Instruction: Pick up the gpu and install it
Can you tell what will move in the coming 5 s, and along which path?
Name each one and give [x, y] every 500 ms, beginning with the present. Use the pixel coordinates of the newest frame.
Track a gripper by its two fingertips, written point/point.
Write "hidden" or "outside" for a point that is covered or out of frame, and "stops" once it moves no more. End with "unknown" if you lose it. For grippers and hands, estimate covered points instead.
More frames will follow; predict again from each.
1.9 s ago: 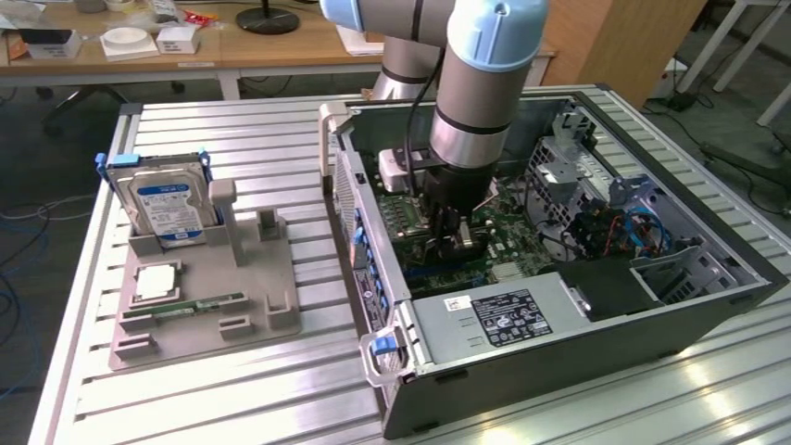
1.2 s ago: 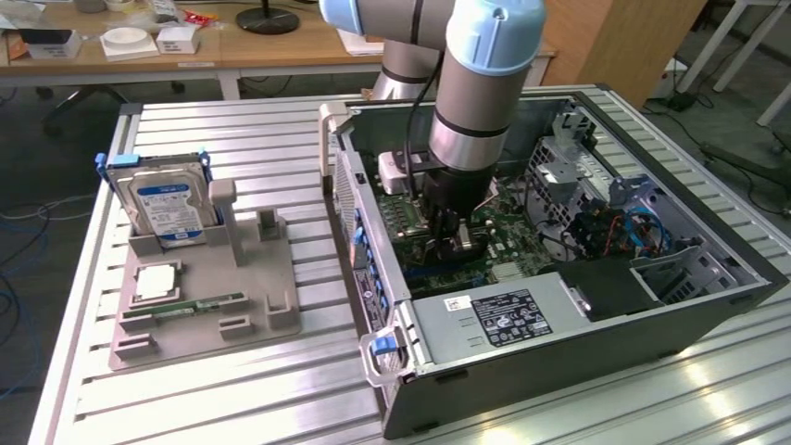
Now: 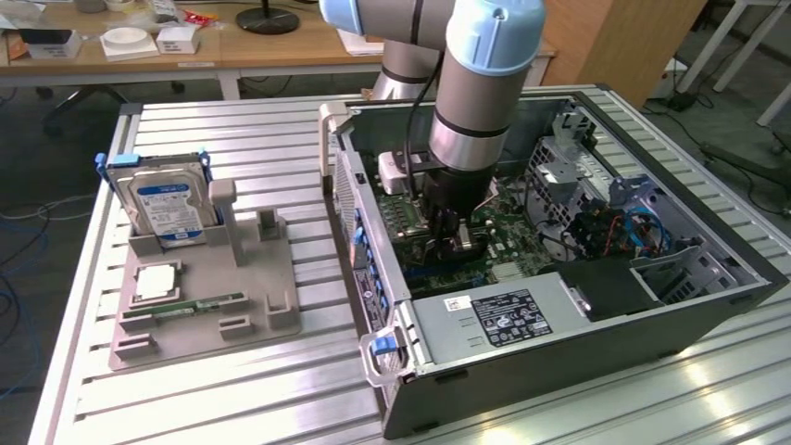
gripper: [433, 253]/[437, 264] [433, 253]/[437, 264] [433, 253]/[437, 264] [432, 251]/[438, 265] [433, 249]/[439, 263] [434, 245]/[440, 260] [436, 240]/[441, 255] [437, 235]/[443, 250] [439, 229]/[445, 244] [440, 226]/[447, 241] [442, 230]/[445, 237]

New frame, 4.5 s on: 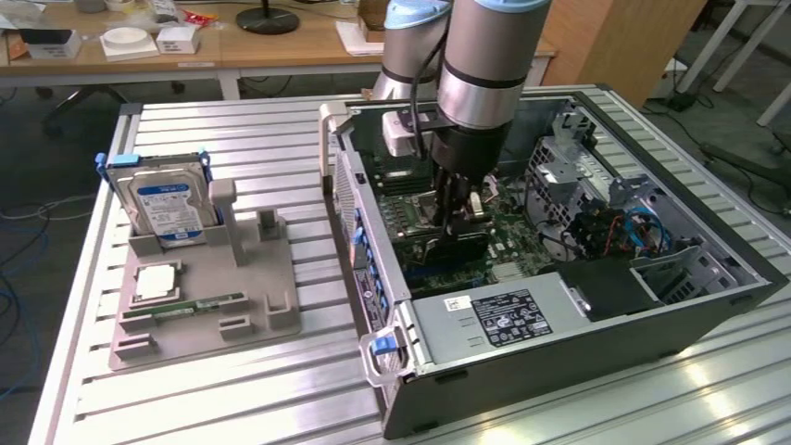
gripper: [440, 226]/[447, 241] [442, 230]/[445, 237] [444, 233]/[444, 233] [444, 233]/[444, 233] [444, 233]/[444, 233] [445, 233]/[445, 233] [451, 232]/[451, 232] stops

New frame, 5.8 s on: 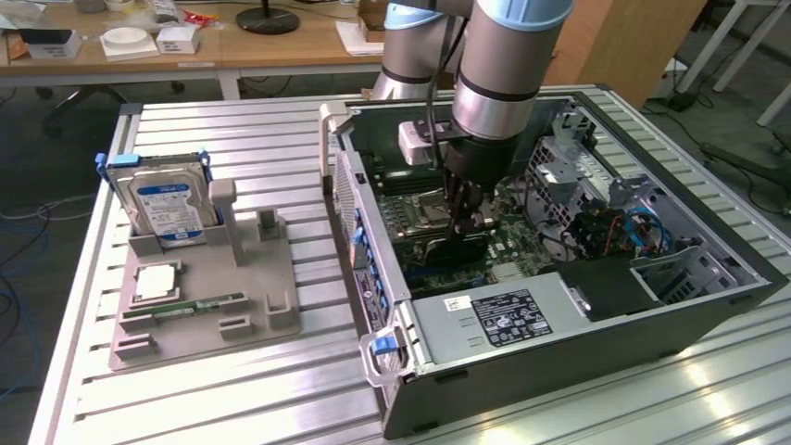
gripper: [454, 238]/[454, 238] [455, 235]/[455, 235] [452, 234]/[452, 234] [442, 236]/[442, 236] [433, 237]/[433, 237] [425, 238]/[425, 238] [418, 239]/[418, 240] [410, 240]/[410, 241] [405, 241]/[405, 241] stops

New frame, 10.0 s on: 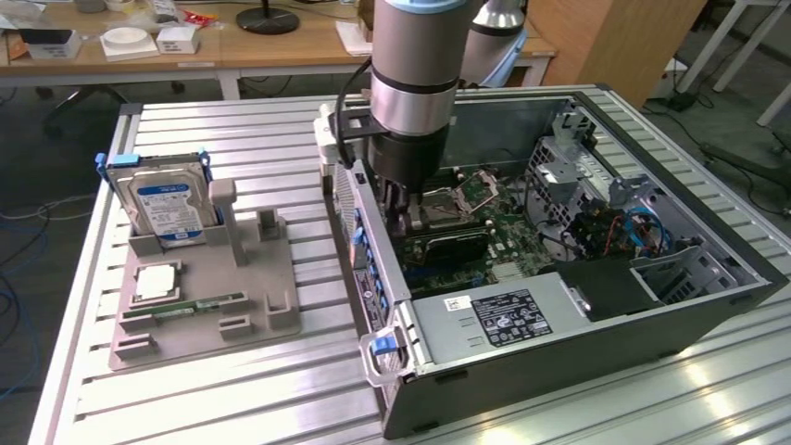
gripper: [394, 242]/[394, 242] [394, 242]/[394, 242] [393, 245]/[393, 245] [393, 245]/[393, 245] [392, 248]/[392, 248] [393, 246]/[393, 246] [395, 240]/[395, 241] [402, 239]/[402, 239] [411, 238]/[411, 238] [415, 238]/[415, 238] [420, 237]/[420, 237]

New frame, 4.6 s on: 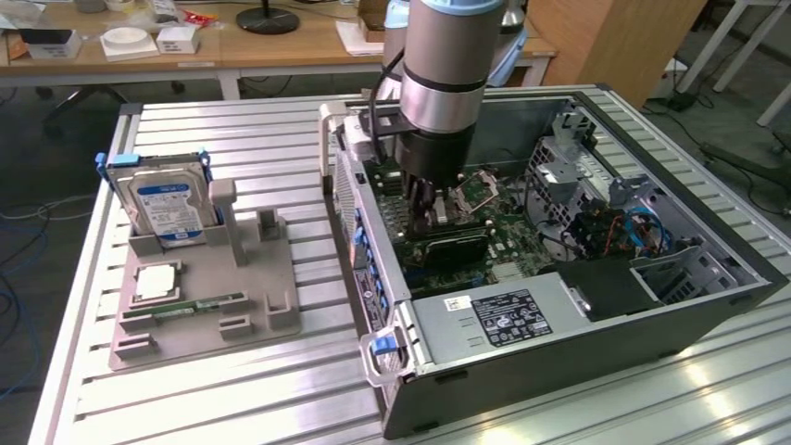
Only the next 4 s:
gripper: [415, 238]/[415, 238] [421, 237]/[421, 237] [431, 235]/[431, 235] [439, 234]/[439, 234] [448, 233]/[448, 233] stops

